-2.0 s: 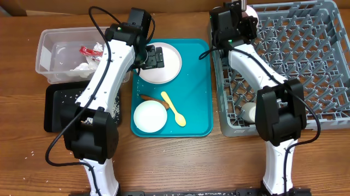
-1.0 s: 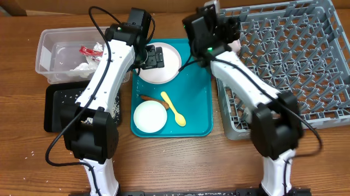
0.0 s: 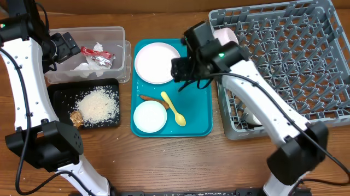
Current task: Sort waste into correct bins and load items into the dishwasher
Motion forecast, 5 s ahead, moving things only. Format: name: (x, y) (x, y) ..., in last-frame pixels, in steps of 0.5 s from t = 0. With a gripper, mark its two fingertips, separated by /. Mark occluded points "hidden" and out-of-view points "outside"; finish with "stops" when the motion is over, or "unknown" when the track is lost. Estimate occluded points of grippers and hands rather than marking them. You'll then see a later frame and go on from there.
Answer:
white bowl: (150, 117) (150, 117) (149, 118) (165, 105) (247, 33) (267, 39) (255, 60) (242, 71) (235, 77) stops
robot's right gripper: (173, 73)/(193, 71) (161, 120)/(171, 118) (163, 120)/(166, 119) (170, 115)/(170, 115) (277, 37)/(277, 37) (272, 46)/(272, 46) (265, 64)/(265, 64) (250, 84)/(252, 84) (216, 62)/(240, 61) (161, 74)/(177, 73) (176, 71)/(185, 74)

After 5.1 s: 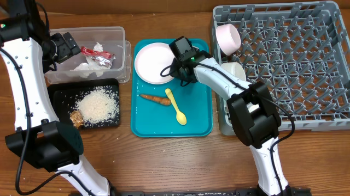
pink plate: (158, 63) (167, 66) (207, 36) (234, 33) (252, 46) (260, 51) (262, 50) stops
yellow spoon: (176, 107) (178, 111) (178, 111) (178, 111) (178, 111) (178, 111) (178, 111) (178, 111) (177, 112) (176, 113) (185, 91)
robot's right gripper: (178, 72)/(184, 74) (190, 71)/(190, 71) (222, 23)/(222, 23) (309, 29)/(309, 29) (293, 47)/(293, 47) (270, 45)/(297, 49) (179, 76)/(200, 71) (170, 111)/(186, 105) (176, 116)/(181, 115) (177, 117)/(177, 117) (187, 94)/(187, 94)

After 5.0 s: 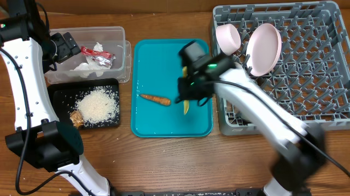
yellow spoon: (185, 91) (280, 88) (284, 102) stops
carrot: (156, 100) (156, 100) (156, 100) (156, 100) (156, 100) (156, 100) (109, 88) (76, 85) (94, 110) (94, 103) (96, 104)
robot's left gripper: (50, 69)/(76, 53) (50, 69)/(76, 53) (51, 69)/(77, 53) (80, 63)/(99, 53) (157, 91)/(173, 86) (152, 101)/(159, 95) (152, 90)/(155, 88) (67, 93)/(69, 90) (94, 114)/(95, 112) (91, 109)/(95, 100) (84, 92)/(86, 90)
robot's right gripper: (187, 94)/(187, 94) (279, 84)/(279, 84) (266, 72)/(279, 95) (267, 84)/(296, 100) (269, 89)/(299, 105) (269, 90)/(299, 106) (269, 90)/(299, 105) (269, 90)/(299, 105) (267, 89)/(296, 105) (267, 89)/(296, 105) (267, 87)/(299, 100)

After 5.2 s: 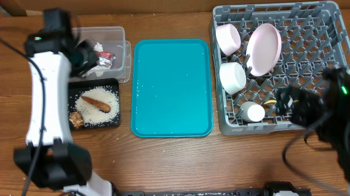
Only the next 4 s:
robot's left gripper: (93, 65)/(98, 61) (138, 53)/(167, 51) (137, 53)/(167, 51) (137, 53)/(167, 51) (137, 53)/(167, 51) (135, 55)/(165, 54) (99, 81)/(130, 86) (89, 114)/(120, 113) (88, 116)/(118, 114)
robot's right gripper: (277, 94)/(312, 104) (279, 103)/(314, 113) (268, 98)/(300, 98) (249, 111)/(274, 107) stops

